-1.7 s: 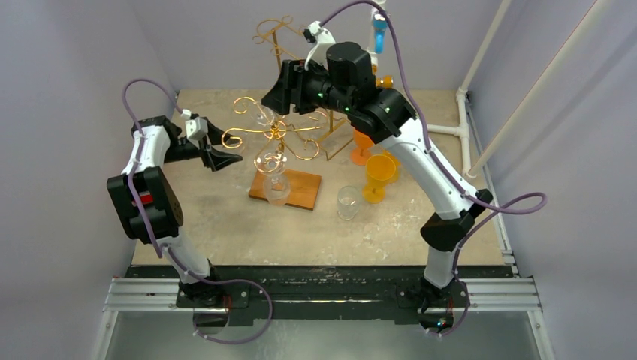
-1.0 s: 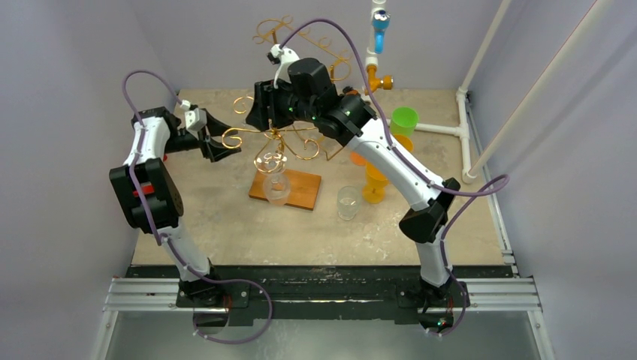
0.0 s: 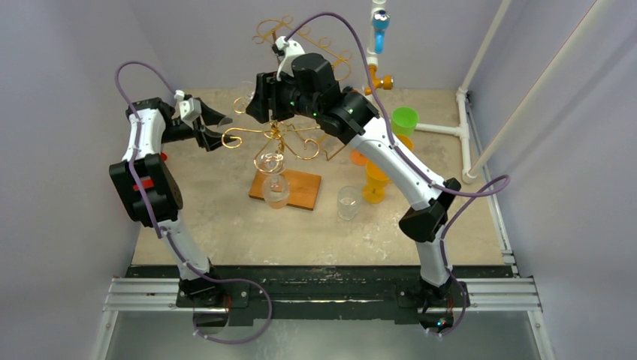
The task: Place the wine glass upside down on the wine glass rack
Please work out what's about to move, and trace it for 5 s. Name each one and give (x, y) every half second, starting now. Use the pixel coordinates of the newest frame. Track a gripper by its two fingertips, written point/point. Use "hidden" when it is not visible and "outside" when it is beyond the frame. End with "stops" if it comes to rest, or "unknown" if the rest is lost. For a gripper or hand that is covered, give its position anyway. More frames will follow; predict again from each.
clear wine glass: (253, 101) (251, 103) (249, 105) (247, 107) (242, 110) (237, 112) (233, 114) (231, 115) (234, 116) (238, 115) (239, 111)
robot's left gripper: (232, 119)/(236, 135) (228, 118)/(233, 134) (228, 118)/(232, 134) (228, 118)/(232, 134) (227, 119)/(231, 135) (229, 120)/(233, 136) (235, 119)/(238, 136) (236, 119)/(240, 136) (243, 123)/(246, 140) (248, 126)/(250, 144) (249, 122)/(253, 151)
robot's right gripper: (247, 109)/(266, 104) (247, 110)/(265, 106) (244, 98)/(262, 95) (239, 93)/(256, 92) (231, 97)/(247, 95) (224, 98)/(241, 95) (219, 98)/(234, 95) (217, 102)/(233, 98) (219, 109)/(235, 104) (224, 113)/(241, 108) (227, 114)/(244, 109)

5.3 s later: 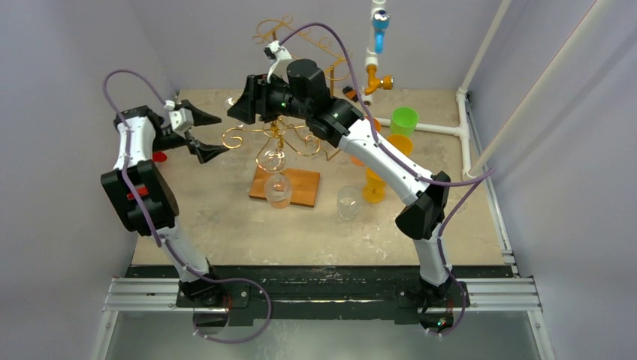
red wine glass: (151, 176) (151, 176) (151, 176) (152, 177) (156, 178) (163, 179) (173, 180) (183, 182) (195, 180) (200, 163) (201, 158)
robot's left gripper: (220, 118)/(229, 145) (178, 139)/(193, 156) (138, 145)/(170, 156) (124, 171)/(155, 175) (135, 185)/(163, 189) (133, 187)/(161, 192) (145, 184)/(170, 190) (169, 192)/(195, 200) (182, 192)/(202, 199) (188, 179)/(203, 187) (197, 164)/(208, 181)
robot's right gripper: (229, 112)/(245, 108) (229, 111)/(249, 105) (233, 115)/(258, 108) (242, 118)/(266, 110) (244, 117)/(268, 109) (246, 122)/(270, 114) (248, 117)/(271, 109) (250, 117)/(273, 109) (251, 116)/(275, 108) stops

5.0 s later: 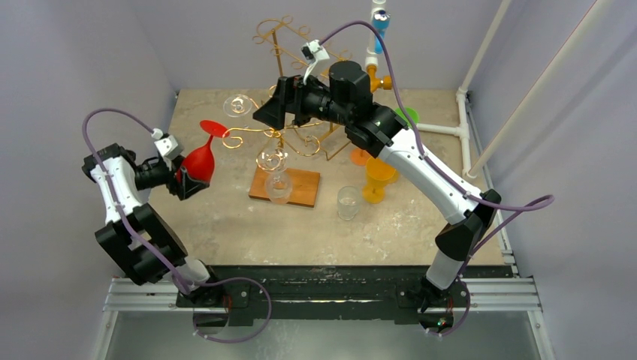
red wine glass: (201, 157) (196, 149) (205, 146) (218, 155) (236, 171) (235, 161) (231, 153) (226, 146) (225, 147) stops
robot's left gripper: (198, 164)/(209, 181) (193, 153)/(207, 170) (209, 147)/(223, 169) (221, 158)/(232, 179) (238, 171)/(246, 195) (237, 161)/(243, 183) (237, 156)/(243, 177) (229, 147)/(236, 168) (227, 148)/(234, 169) (229, 154)/(236, 174) (229, 154)/(236, 174)
robot's right gripper: (255, 114)/(278, 106) (255, 114)/(278, 106) (255, 114)/(278, 106) (256, 113)/(279, 105) (256, 113)/(279, 106) (256, 114)/(279, 107) (256, 114)/(279, 107) (257, 114)/(280, 107) (258, 116)/(281, 109) (243, 121)/(262, 113) (229, 125)/(237, 122)

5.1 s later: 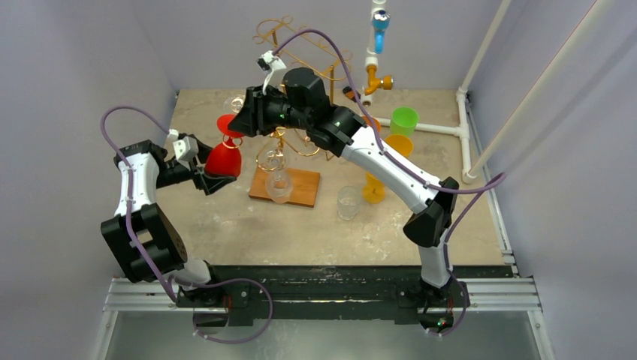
red wine glass: (225, 151) (224, 152) (223, 152) (225, 155) (229, 158) (234, 161) (237, 161) stops
robot's left gripper: (229, 154)/(236, 174) (228, 154)/(236, 175) (228, 154)/(236, 175) (228, 154)/(236, 175) (234, 157)/(241, 179) (241, 160)/(246, 183) (236, 151)/(243, 182) (211, 147)/(223, 177) (182, 126)/(202, 151) (163, 106)/(190, 118) (167, 106)/(195, 113)
robot's right gripper: (228, 126)/(236, 123) (217, 132)/(225, 128) (213, 134)/(221, 130) (210, 139)/(218, 135) (217, 147)/(225, 143) (221, 149)/(228, 145) (228, 146)/(236, 142) (247, 119)/(259, 115) (304, 88)/(326, 85) (316, 103)/(342, 99) (324, 121)/(346, 118)

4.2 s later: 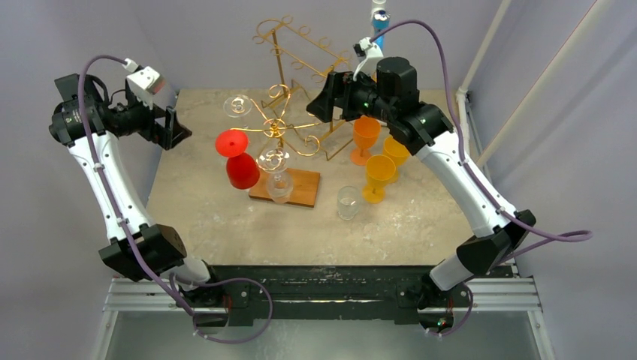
yellow wine glass: (378, 177) (378, 177) (378, 177) (378, 177) (378, 177) (378, 177) (381, 170) (389, 135) (347, 102) (323, 75) (329, 69)
robot's left gripper: (166, 112)/(192, 131) (170, 101)/(196, 111) (165, 116)/(194, 121) (161, 139)/(190, 143) (154, 144)/(184, 148) (154, 145)/(184, 151) (148, 130)/(181, 138) (158, 96)/(189, 109) (189, 39)/(215, 63) (261, 28)/(291, 52) (268, 44)/(298, 73)
robot's right gripper: (309, 105)/(335, 101) (315, 102)/(338, 98) (342, 143)/(362, 139) (330, 196)/(336, 194) (346, 172)/(357, 171) (358, 172)/(371, 171) (368, 172)/(369, 172) (394, 128)/(395, 128) (360, 85)/(360, 84) (344, 68)/(344, 68) (345, 62)/(345, 62)

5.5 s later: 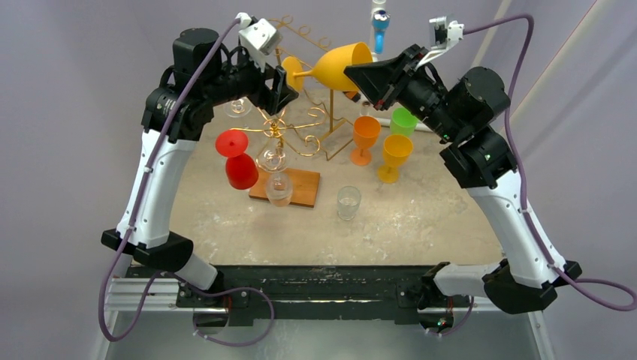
yellow wine glass: (331, 69) (326, 85) (320, 102) (314, 116) (313, 115) (312, 113) (329, 114) (341, 132) (329, 139) (315, 146) (311, 155)
robot's left gripper: (278, 73)/(298, 93) (290, 71)/(292, 73) (286, 57)/(287, 59) (290, 72)/(292, 75) (292, 70)/(293, 73) (293, 66)/(294, 69) (273, 39)/(296, 86) (237, 58)/(268, 98) (232, 67)/(263, 104) stops
robot's right gripper: (348, 67)/(349, 66) (341, 81)/(342, 81) (336, 103)/(357, 86) (319, 105)/(339, 85) (313, 137)/(326, 117) (308, 137)/(318, 119) (324, 135)/(338, 121) (337, 151)/(355, 140) (325, 154)/(342, 142) (312, 168)/(326, 152) (308, 177)/(322, 160)

